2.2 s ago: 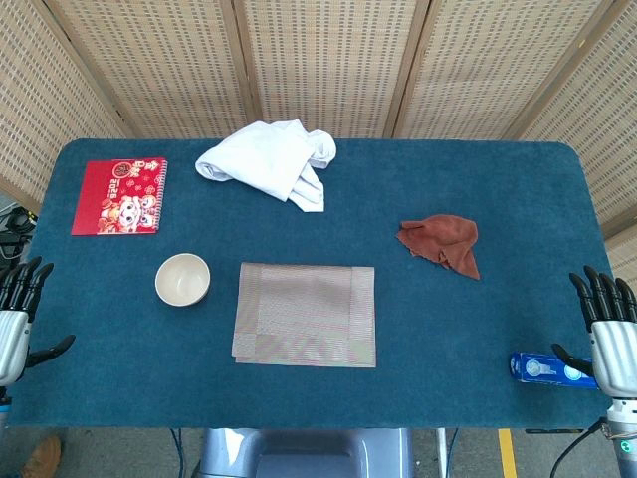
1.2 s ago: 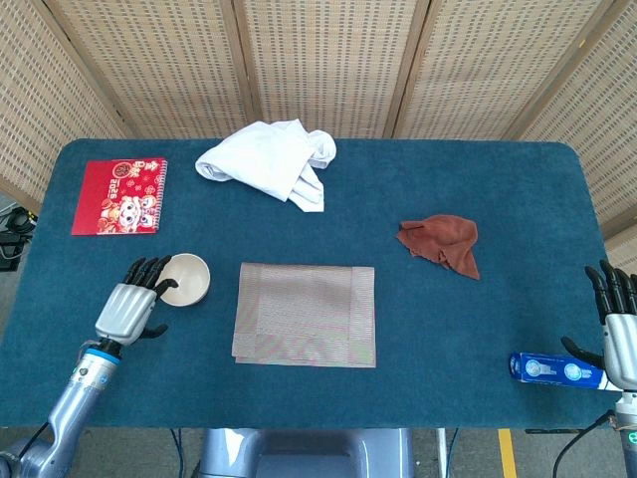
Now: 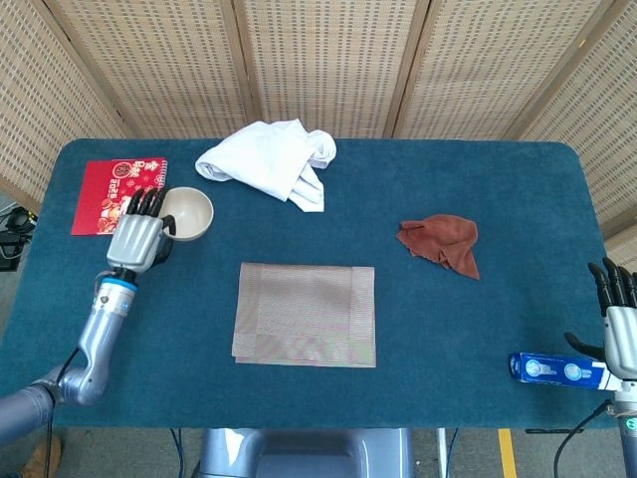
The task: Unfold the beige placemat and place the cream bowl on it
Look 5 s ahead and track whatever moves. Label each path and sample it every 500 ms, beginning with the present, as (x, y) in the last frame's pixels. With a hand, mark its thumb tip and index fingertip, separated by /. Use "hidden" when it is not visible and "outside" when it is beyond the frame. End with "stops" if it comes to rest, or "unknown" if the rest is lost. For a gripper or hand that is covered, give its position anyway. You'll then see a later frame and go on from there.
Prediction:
cream bowl: (186, 214) (187, 189) (196, 206) stops
left robot hand: (170, 240)/(173, 232) (175, 214)/(177, 198) (191, 239)/(195, 193) (203, 257)/(208, 215) (223, 320)/(228, 306) (232, 347)/(240, 336) (234, 358)/(243, 345) (233, 357)/(241, 345) (236, 354)/(241, 347) (237, 349)/(240, 346) (237, 346)/(241, 343)

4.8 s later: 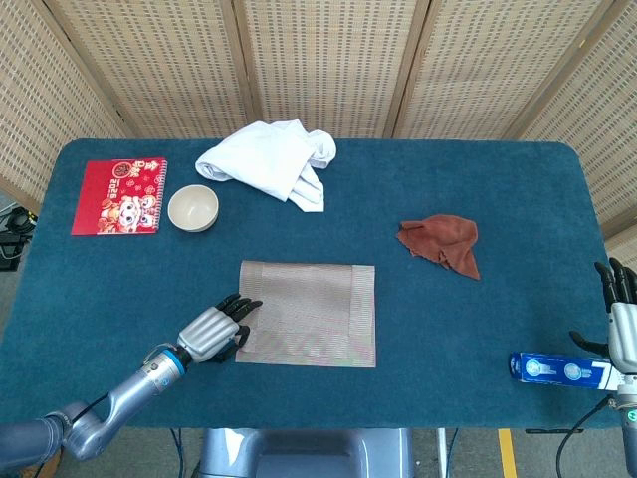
beige placemat: (306, 314) (306, 314) (305, 320) (301, 342) (301, 348) (290, 327) (288, 298) stops
left robot hand: (237, 348)/(240, 345) (238, 344)/(242, 341) (242, 358)/(245, 356) (246, 378)/(250, 375) (253, 309)/(257, 304) (237, 238)/(240, 233) (224, 206)/(225, 200) (227, 198)/(214, 172) (207, 209)/(177, 145) (133, 272)/(115, 199) (114, 295)/(98, 220)
right robot hand: (571, 333)/(596, 263) (570, 333)/(596, 263) (570, 333)/(596, 263) (570, 333)/(596, 263) (570, 333)/(595, 263) (567, 334)/(590, 264) (567, 334)/(590, 264) (567, 333)/(590, 265) (558, 330)/(575, 261) (512, 320)/(503, 256) (434, 336)/(400, 292)

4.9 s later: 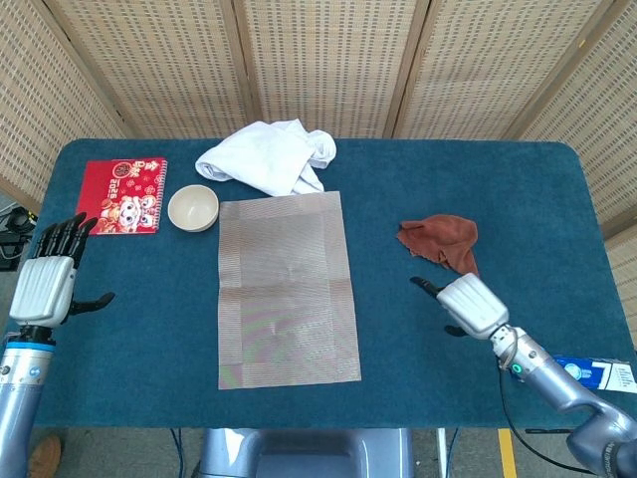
left robot hand: (113, 295)/(97, 220) (116, 296)/(102, 220) (120, 298)/(108, 223) (122, 298)/(110, 223) (122, 298)/(110, 223) (122, 298)/(110, 223) (124, 298)/(112, 223) (125, 298)/(113, 223) stops
right robot hand: (446, 328)/(412, 280) (388, 370)/(351, 343) (376, 389)/(342, 365) (366, 381)/(335, 361) (358, 378)/(329, 360) (350, 375)/(321, 356) (345, 372)/(316, 353) (340, 367)/(314, 349) (335, 362)/(312, 346) (330, 357)/(317, 348) (337, 356)/(326, 349)

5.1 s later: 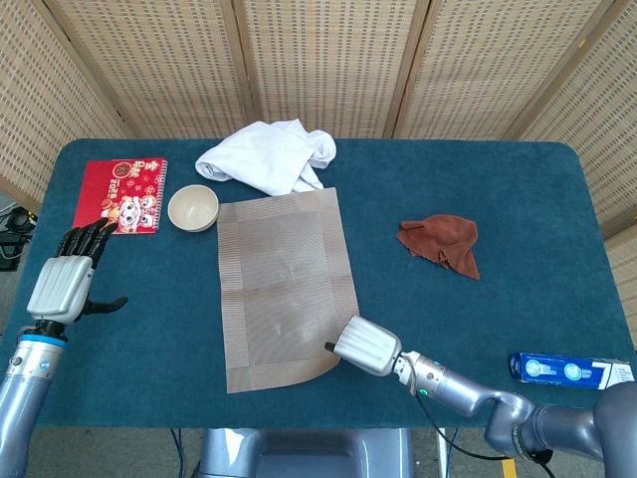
beige placemat: (288, 291) (330, 318) (362, 314) (362, 316) (362, 316) (362, 316) (362, 316) (362, 316) (362, 316) (364, 315) (367, 314)
left robot hand: (127, 299)/(117, 224) (130, 302)/(122, 227) (133, 303)/(126, 228) (131, 300)/(123, 226) (149, 298)/(150, 228) (190, 298)/(211, 236) (225, 318)/(263, 266) (241, 326)/(275, 287) (250, 324)/(276, 293) (255, 317)/(279, 290) (259, 309)/(278, 291)
right robot hand: (338, 356)/(327, 349) (414, 367)/(406, 361) (454, 315)/(448, 311) (384, 275)/(411, 263) (413, 261)/(427, 242) (518, 284)/(497, 230) (528, 332)/(544, 263) (528, 336)/(545, 268) stops

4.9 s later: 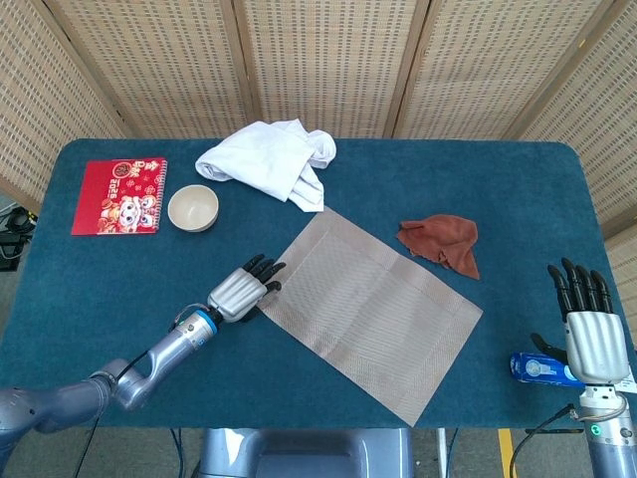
beige placemat: (367, 314) (367, 314) (361, 315) (336, 319) (313, 332) (317, 339) stops
left robot hand: (259, 310)/(280, 289) (261, 306)/(270, 297) (258, 304)/(262, 300) (231, 320)/(234, 316) (212, 362)/(215, 358) (235, 387)/(238, 383) (245, 394)/(248, 390) (234, 401)/(258, 367) (219, 386)/(250, 329) (190, 324)/(207, 261) (170, 260)/(174, 206)

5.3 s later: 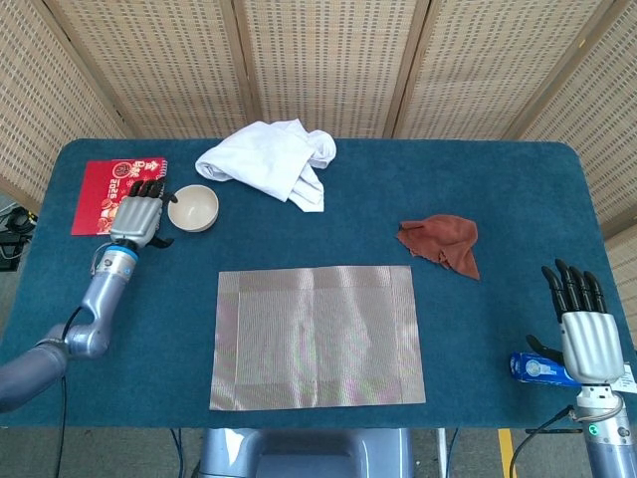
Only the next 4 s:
cream bowl: (193, 208) (193, 208) (200, 206) (236, 199) (301, 269) (313, 329) (311, 337) (307, 341) (307, 341)
left robot hand: (173, 240)/(176, 200) (190, 242)/(194, 216) (193, 232)/(194, 221) (222, 226)/(225, 217) (278, 291)/(281, 286) (286, 344)/(290, 340) (285, 352)/(300, 337) (274, 342)/(302, 287) (198, 311)/(194, 242)

